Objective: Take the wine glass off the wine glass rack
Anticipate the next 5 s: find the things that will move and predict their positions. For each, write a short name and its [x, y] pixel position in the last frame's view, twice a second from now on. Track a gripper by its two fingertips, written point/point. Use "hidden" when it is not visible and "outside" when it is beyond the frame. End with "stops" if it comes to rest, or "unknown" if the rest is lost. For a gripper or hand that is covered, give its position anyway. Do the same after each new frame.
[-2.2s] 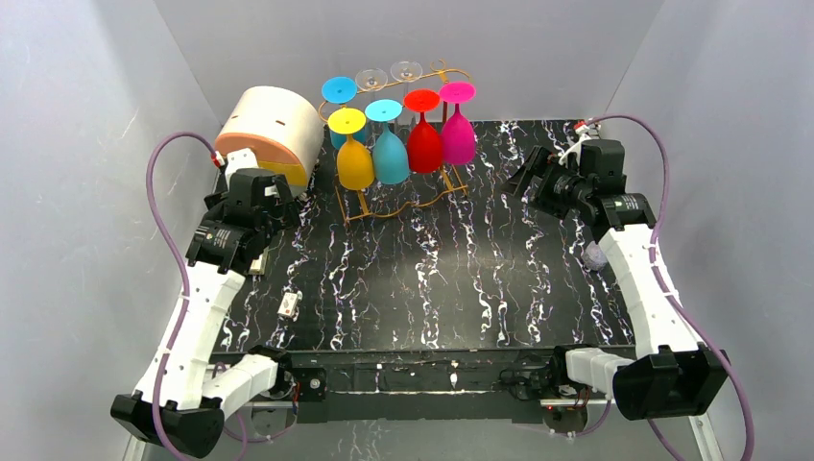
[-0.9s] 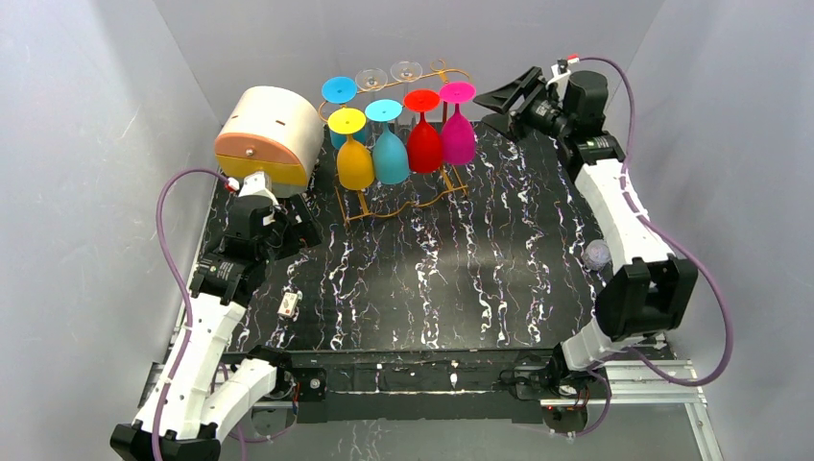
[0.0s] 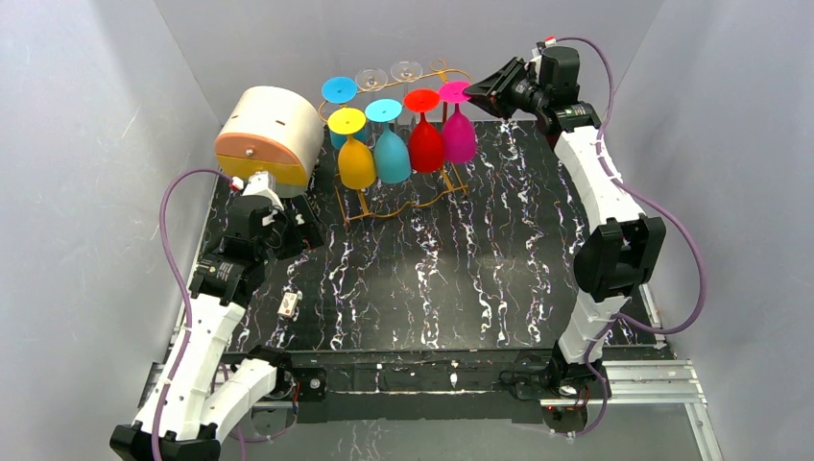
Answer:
pink wine glass: [458, 126] [458, 126] [461, 123] [462, 124] [462, 122] [462, 122] [465, 140] [469, 173] [455, 215] [426, 240] [422, 239]
robot's left gripper: [288, 239]/[325, 226] [290, 238]/[324, 226] [288, 237]/[323, 225] [290, 225]/[325, 212] [296, 224]/[330, 212] [296, 226]/[329, 214] [276, 222]/[315, 210] [294, 236]/[330, 228] [353, 225]/[371, 220] [396, 250]/[405, 251] [413, 247]/[415, 248]
robot's right gripper: [466, 91]/[469, 96] [468, 92]/[468, 93] [470, 88]/[470, 89] [471, 90]/[471, 90] [474, 83]/[474, 83] [474, 87]/[474, 87] [471, 100]/[471, 100] [480, 168]/[480, 168] [462, 211]/[462, 211] [430, 228]/[430, 228] [425, 229]/[425, 229]

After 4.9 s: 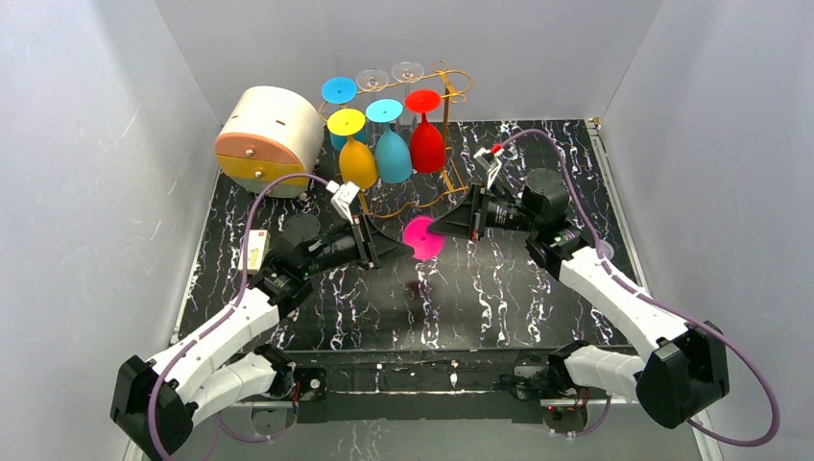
pink wine glass: [424, 238] [408, 244] [402, 240] [403, 239] [402, 239] [402, 237] [401, 240] [390, 242] [386, 244] [387, 239] [413, 272]
robot's left gripper: [409, 248]/[414, 249] [409, 252]/[410, 252] [406, 251]/[407, 252] [405, 253]/[409, 255] [407, 257]/[408, 258] [406, 260]/[407, 260] [410, 257]/[410, 258] [397, 270]/[398, 271] [391, 277]/[392, 278] [388, 287]/[388, 289] [391, 323]/[391, 325]
robot's right gripper: [427, 226]/[427, 226] [418, 239]/[418, 238] [417, 249]/[418, 249] [415, 253]/[415, 253] [414, 255]/[414, 255] [415, 253]/[415, 253] [416, 255]/[416, 255] [418, 253]/[426, 238] [444, 223]/[472, 222] [457, 215]/[480, 217] [440, 215]/[448, 218]

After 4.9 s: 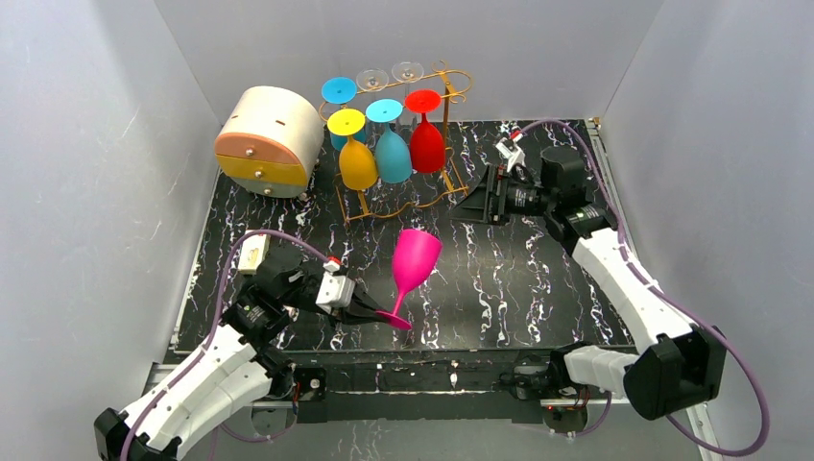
pink wine glass: [412, 271] [418, 279] [418, 280] [419, 284] [421, 285] [423, 284] [429, 277] [444, 256] [492, 224] [531, 205] [517, 186]
robot's left gripper: [392, 318]/[392, 320] [394, 323]/[394, 324] [394, 323]/[393, 325] [392, 329]/[391, 330] [391, 329]/[391, 331] [391, 328]/[391, 330] [392, 303]/[385, 345] [386, 286]/[387, 331] [377, 267]/[390, 309] [325, 239]/[362, 254] [291, 243]/[333, 246]
robot's right gripper: [446, 213]/[458, 216] [430, 227]/[434, 229] [420, 246]/[423, 247] [420, 254]/[423, 256] [422, 259]/[423, 260] [422, 261]/[422, 261] [423, 262]/[423, 262] [431, 251]/[431, 251] [456, 224]/[456, 224] [509, 196]/[509, 196] [517, 171]/[517, 171]

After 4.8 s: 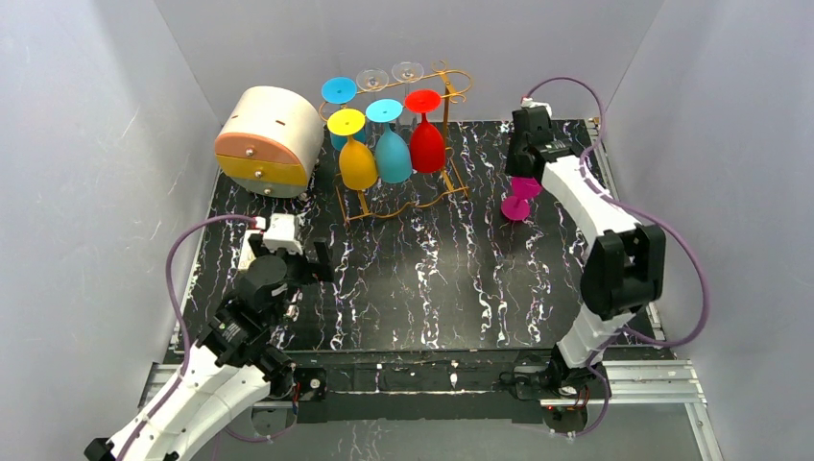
robot's left gripper: [290, 243]/[332, 245] [286, 243]/[328, 244] [288, 244]/[330, 246] [277, 243]/[320, 241] [262, 249]/[305, 243] [259, 251]/[302, 243] [250, 253]/[293, 240] [254, 257]/[297, 246] [254, 258]/[297, 247] [261, 259]/[303, 250] [263, 258]/[305, 250]
robot's right gripper: [516, 170]/[516, 170] [500, 162]/[502, 162] [493, 158]/[508, 159] [487, 148]/[510, 149] [474, 148]/[495, 152] [454, 142]/[469, 151] [452, 147]/[459, 161] [439, 112]/[444, 125] [435, 103]/[438, 111] [435, 97]/[437, 100] [433, 98]/[434, 99]

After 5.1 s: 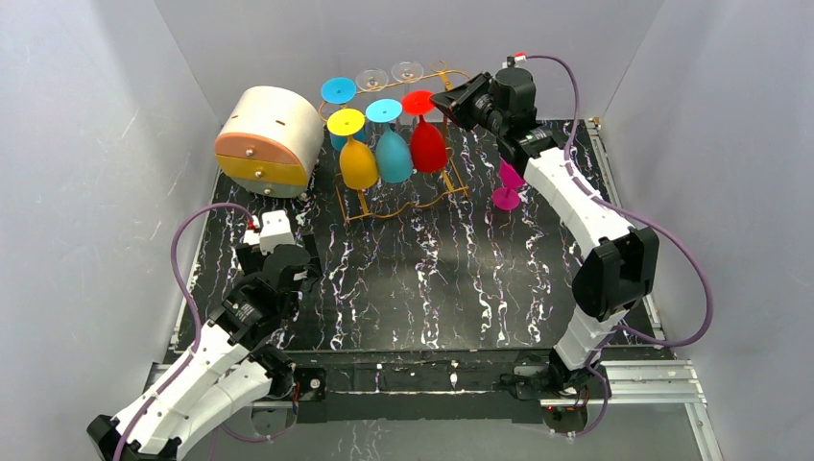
red wine glass: [426, 135] [428, 131] [430, 133] [429, 165] [429, 198] [424, 217] [418, 235] [412, 253] [410, 248] [409, 242] [407, 237]
robot's left gripper: [263, 258]/[305, 250] [268, 258]/[310, 252] [271, 257]/[313, 251] [277, 251]/[319, 247] [323, 247]/[355, 251] [384, 248]/[398, 250] [402, 249]/[406, 249] [403, 254]/[403, 253] [403, 254]/[403, 254] [402, 248]/[410, 251] [404, 245]/[410, 246]
robot's right gripper: [433, 98]/[433, 99] [434, 98]/[434, 98] [442, 97]/[442, 97] [447, 123]/[447, 123] [436, 176]/[436, 176] [431, 214]/[431, 214] [421, 231]/[421, 231] [417, 239]/[417, 239] [419, 247]/[419, 247] [420, 240]/[420, 240] [416, 234]/[416, 234]

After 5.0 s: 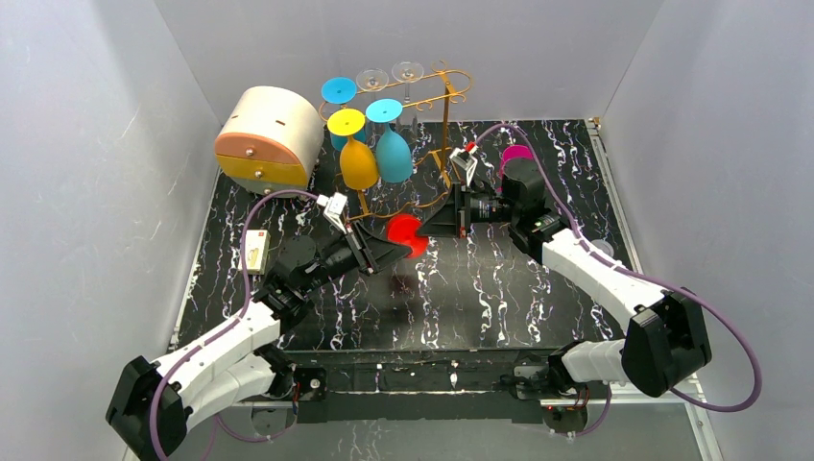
red wine glass: [407, 237] [403, 239] [400, 240] [391, 251] [394, 260] [397, 269] [399, 275] [402, 276] [405, 278] stops
robot's left gripper: [408, 247]/[411, 247] [410, 246]/[411, 246] [405, 255]/[405, 256] [396, 287]/[397, 288] [385, 310]/[385, 311] [382, 320]/[382, 321] [387, 321]/[387, 322] [387, 321]/[387, 323] [384, 320]/[384, 322] stops
robot's right gripper: [415, 230]/[415, 230] [415, 234]/[415, 234] [415, 232]/[421, 227] [436, 205]/[462, 206] [423, 214]/[447, 217] [412, 223]/[427, 225] [405, 233]/[413, 239] [411, 246]/[414, 249] [414, 247]/[414, 248] [411, 251]/[411, 251] [412, 254]/[412, 254]

